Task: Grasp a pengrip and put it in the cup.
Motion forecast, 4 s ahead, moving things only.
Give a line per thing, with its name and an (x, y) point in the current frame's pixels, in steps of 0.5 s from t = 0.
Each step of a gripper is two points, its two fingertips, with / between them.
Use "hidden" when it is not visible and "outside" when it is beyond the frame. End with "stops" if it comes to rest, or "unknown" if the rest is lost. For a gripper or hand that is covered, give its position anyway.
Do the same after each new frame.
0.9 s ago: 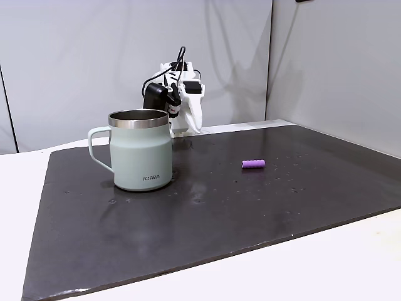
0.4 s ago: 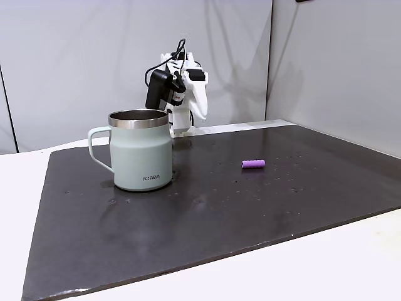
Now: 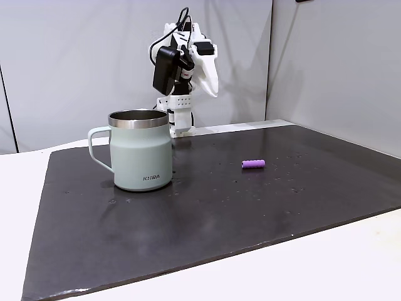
purple pen grip: (253, 164) (253, 164) (253, 164) (253, 164) (253, 164) (248, 145) (242, 125) (198, 97) (163, 75)
white robot gripper: (216, 97)/(213, 96) (242, 85)/(237, 90) (246, 113)/(242, 115) (251, 142)/(246, 140) (256, 170)/(251, 165) (250, 149)/(246, 145) (244, 127)/(241, 125) (198, 100)/(198, 99) (162, 78)/(164, 77)

